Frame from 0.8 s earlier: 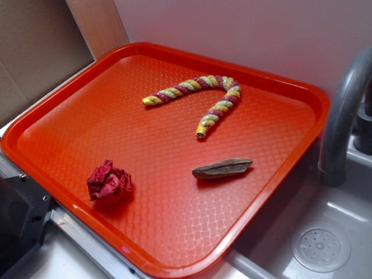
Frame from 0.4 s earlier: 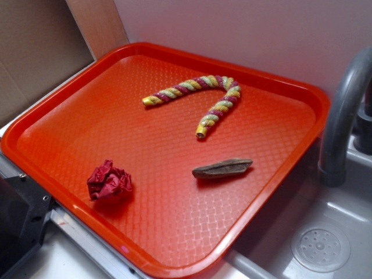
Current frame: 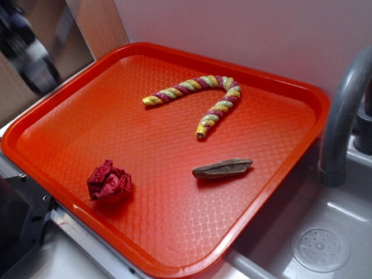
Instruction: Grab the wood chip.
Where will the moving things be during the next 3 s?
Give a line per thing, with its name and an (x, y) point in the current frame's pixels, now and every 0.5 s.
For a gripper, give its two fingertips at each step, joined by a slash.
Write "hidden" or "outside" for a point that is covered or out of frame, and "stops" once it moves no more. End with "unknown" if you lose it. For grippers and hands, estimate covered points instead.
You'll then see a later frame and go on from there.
brown wood chip: (223, 169) (223, 169) (225, 168) (233, 168) (240, 168) (240, 167) (236, 165)
robot's right gripper: (44, 55)/(56, 77) (130, 109)/(140, 138) (176, 160)/(192, 195) (187, 165)/(200, 207) (201, 168)/(215, 210) (241, 168)/(254, 200) (226, 169)/(234, 191)

